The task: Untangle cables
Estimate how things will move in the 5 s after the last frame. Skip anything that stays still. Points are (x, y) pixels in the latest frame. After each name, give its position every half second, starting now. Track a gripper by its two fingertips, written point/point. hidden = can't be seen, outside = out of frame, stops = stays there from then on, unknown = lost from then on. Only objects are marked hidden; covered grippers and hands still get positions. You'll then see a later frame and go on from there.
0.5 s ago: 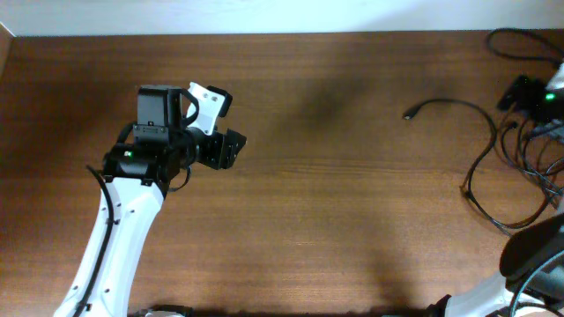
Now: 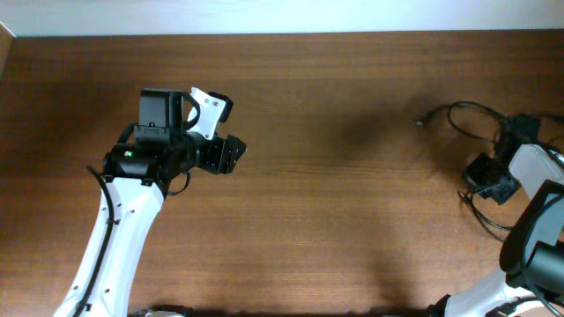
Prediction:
black tangled cables: (501, 158) (510, 162) (520, 166) (530, 170) stops
robot's left gripper: (218, 137)/(245, 147) (218, 143)/(245, 153) (173, 136)/(215, 153) (132, 211)/(190, 233) (121, 242)/(181, 260) (124, 244)/(185, 263) (123, 244)/(185, 264) (123, 244)/(186, 264) (123, 244)/(186, 264) (127, 244)/(190, 266) (130, 245)/(192, 268)
robot's right gripper: (476, 189)/(476, 189) outside (354, 105)/(395, 84) (433, 225)/(491, 207) (376, 219)/(428, 218) (338, 204)/(374, 179) (353, 231)/(389, 208) (396, 230)/(442, 222) (391, 237)/(434, 231) (409, 198)/(458, 192) (447, 177)/(511, 178)

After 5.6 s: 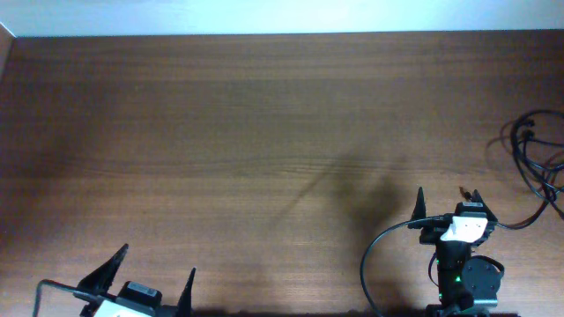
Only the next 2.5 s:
robot's left gripper: (131, 245)/(193, 269) (180, 182)/(229, 198) (178, 193)/(219, 196) stops

